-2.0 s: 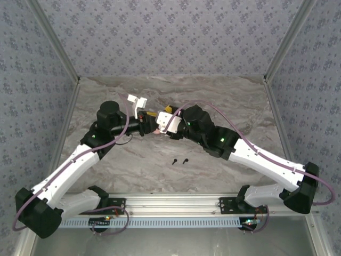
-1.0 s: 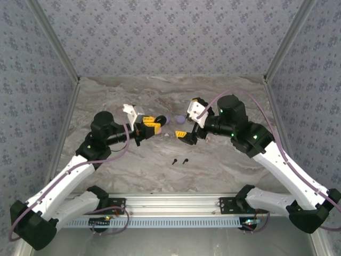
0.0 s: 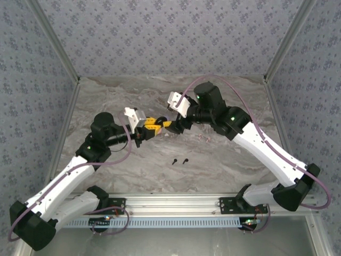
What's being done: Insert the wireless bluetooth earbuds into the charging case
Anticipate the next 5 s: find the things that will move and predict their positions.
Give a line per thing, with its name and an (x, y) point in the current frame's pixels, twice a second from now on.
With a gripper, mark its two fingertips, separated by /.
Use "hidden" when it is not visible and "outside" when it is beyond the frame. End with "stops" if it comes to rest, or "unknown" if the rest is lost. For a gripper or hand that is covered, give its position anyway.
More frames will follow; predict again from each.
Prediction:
black charging case: (161, 122) (161, 122) (160, 124) (153, 128) (148, 130) (149, 130) (149, 130) (150, 131) (155, 130) (164, 130) (167, 130)
robot's left gripper: (159, 123)/(160, 126) (160, 126)/(161, 128) (160, 125)/(161, 128) (151, 133)/(152, 135) (147, 134)/(149, 136) (147, 134)/(149, 136) (147, 134)/(149, 136) (148, 134)/(149, 136) (153, 133)/(154, 135) (163, 132)/(165, 134) (166, 132)/(167, 135)
robot's right gripper: (165, 122)/(172, 104) (166, 119)/(174, 101) (171, 116)/(182, 99) (183, 141)/(197, 140) (183, 154)/(193, 155) (183, 158)/(191, 159) (184, 159)/(191, 160) (185, 159)/(190, 160) (185, 132)/(189, 132) (176, 118)/(181, 118) (172, 122)/(177, 121)

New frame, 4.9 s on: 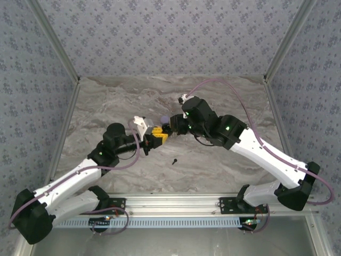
black charging case: (167, 130) hidden hidden hidden (155, 132) (154, 134) stops
robot's left gripper: (166, 132)/(167, 135) (166, 133)/(167, 135) (166, 133)/(167, 135) (164, 132)/(165, 134) (154, 135)/(155, 137) (152, 138)/(154, 140) stops
robot's right gripper: (172, 121)/(177, 120) (169, 125)/(174, 125) (167, 129)/(173, 128) (181, 124)/(191, 125) (178, 149)/(188, 151) (170, 156)/(179, 157) (172, 159)/(179, 160) (175, 159)/(178, 160) (174, 157)/(177, 158) (174, 159)/(179, 159) (175, 161)/(180, 161)

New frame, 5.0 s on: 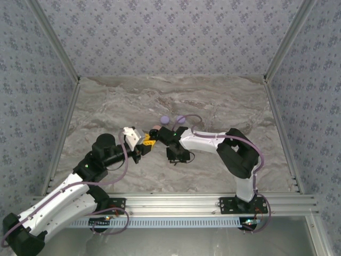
black charging case: (154, 135) (154, 135) (157, 134) (162, 134) (166, 134) (168, 133) stops
robot's left gripper: (153, 138)/(154, 141) (153, 138)/(154, 141) (156, 138)/(157, 140) (164, 136)/(165, 138) (167, 137)/(168, 139) (167, 136)/(168, 138) (167, 137)/(168, 139) (166, 136)/(167, 138) (166, 133)/(167, 135) stops
robot's right gripper: (175, 161)/(180, 161) (176, 160)/(179, 160) (186, 136)/(190, 136) (179, 121)/(182, 118) (170, 125)/(173, 122) (169, 130)/(171, 127) (168, 131)/(171, 128) (166, 133)/(169, 129) (164, 129)/(172, 120) (166, 129)/(176, 120) (160, 134)/(168, 124)

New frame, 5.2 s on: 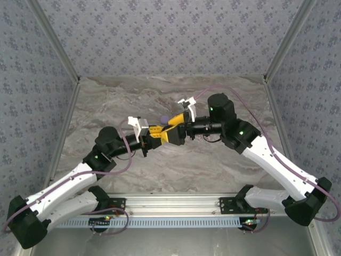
black charging case: (166, 131) (170, 131) (174, 132) (178, 132) stops
robot's left gripper: (166, 131)/(167, 134) (166, 131)/(167, 133) (169, 131)/(171, 132) (179, 132)/(180, 132) (178, 134)/(182, 134) (168, 121)/(176, 122) (125, 117)/(138, 114) (106, 128)/(121, 121) (105, 131)/(121, 125) (105, 133)/(121, 126) (108, 132)/(123, 126)
robot's right gripper: (162, 134)/(169, 124) (168, 133)/(179, 122) (193, 129)/(209, 126) (194, 129)/(210, 127) (194, 130)/(209, 127) (187, 128)/(205, 124) (168, 124)/(183, 115) (152, 130)/(168, 127) (152, 130)/(165, 129) (153, 131)/(163, 129) (156, 132)/(163, 129)

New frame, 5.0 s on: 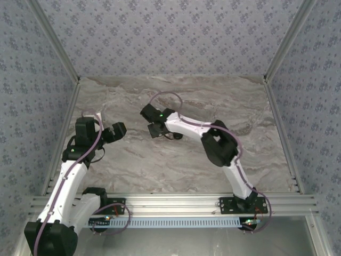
robot's left gripper: (108, 132)/(123, 126) (121, 123)/(132, 123) (143, 126)/(148, 133) (156, 125)/(159, 130) (163, 128)/(165, 131) (165, 128)/(166, 129) (163, 126)/(164, 127) stops
robot's right gripper: (156, 132)/(163, 129) (157, 127)/(163, 119) (164, 131)/(168, 121) (165, 133)/(168, 123) (164, 133)/(168, 123) (164, 134)/(169, 120) (175, 137)/(188, 115) (169, 132)/(183, 114) (169, 122)/(183, 108) (168, 117)/(183, 105) (186, 107)/(204, 103)

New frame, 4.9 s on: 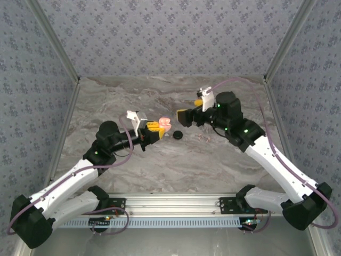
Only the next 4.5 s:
pink charging case: (165, 125) (164, 126) (163, 127) (163, 127) (163, 127) (164, 127) (166, 125) (170, 117) (170, 114) (170, 113)
robot's left gripper: (163, 127)/(164, 129) (162, 128)/(163, 130) (161, 128)/(162, 131) (161, 129)/(162, 131) (162, 129)/(163, 131) (162, 130)/(163, 132) (164, 127)/(165, 129) (168, 120)/(169, 122) (169, 116)/(170, 118) (169, 116)/(170, 118)
robot's right gripper: (178, 111)/(195, 103) (206, 126)/(220, 129) (206, 137)/(215, 139) (205, 137)/(212, 138) (205, 138)/(211, 139) (207, 138)/(210, 138) (204, 118)/(208, 119) (183, 109)/(186, 108) (173, 107)/(176, 106) (173, 108)/(177, 108)

